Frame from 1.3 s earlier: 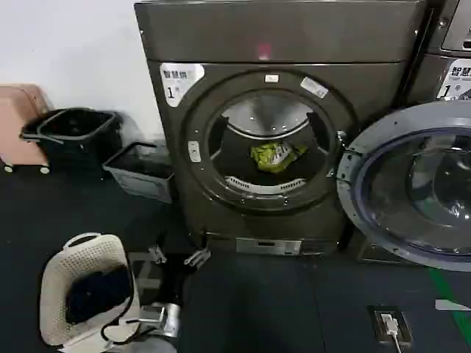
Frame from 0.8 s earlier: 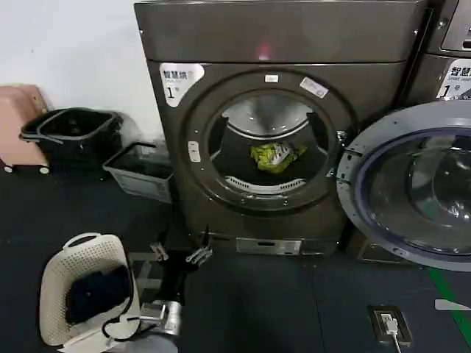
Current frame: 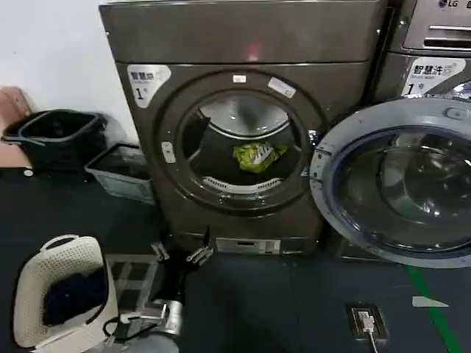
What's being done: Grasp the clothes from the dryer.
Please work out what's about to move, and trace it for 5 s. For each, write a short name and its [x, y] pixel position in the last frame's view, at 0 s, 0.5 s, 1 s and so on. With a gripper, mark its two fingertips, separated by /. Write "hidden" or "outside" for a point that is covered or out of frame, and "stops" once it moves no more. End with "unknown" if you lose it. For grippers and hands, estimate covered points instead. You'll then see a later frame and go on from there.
yellow patterned garment: [258, 157] [251, 157] [245, 157] [241, 159] [240, 164] [240, 171] [241, 179] [240, 187] [239, 197] [235, 202] [232, 207]
black two-finger gripper: [169, 224]/[208, 225] [170, 224]/[209, 226] [170, 224]/[209, 226] [170, 223]/[209, 224] [170, 222]/[209, 224] [169, 222]/[209, 224] [169, 222]/[208, 224] [169, 222]/[209, 226] [170, 221]/[209, 224] [173, 213]/[210, 216] [177, 205]/[211, 209]

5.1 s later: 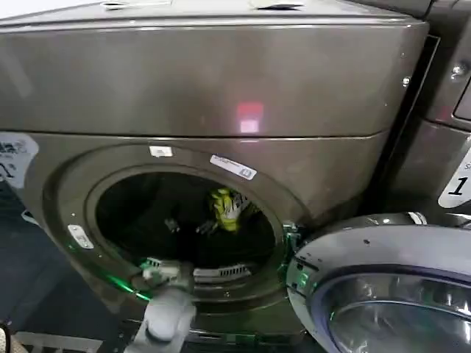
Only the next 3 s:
black two-finger gripper: [177, 204]/[211, 207] [191, 183]/[220, 188] [207, 182]/[231, 188] [215, 191]/[235, 193] [218, 191]/[233, 193] [222, 192]/[231, 193] [224, 192]/[230, 193]

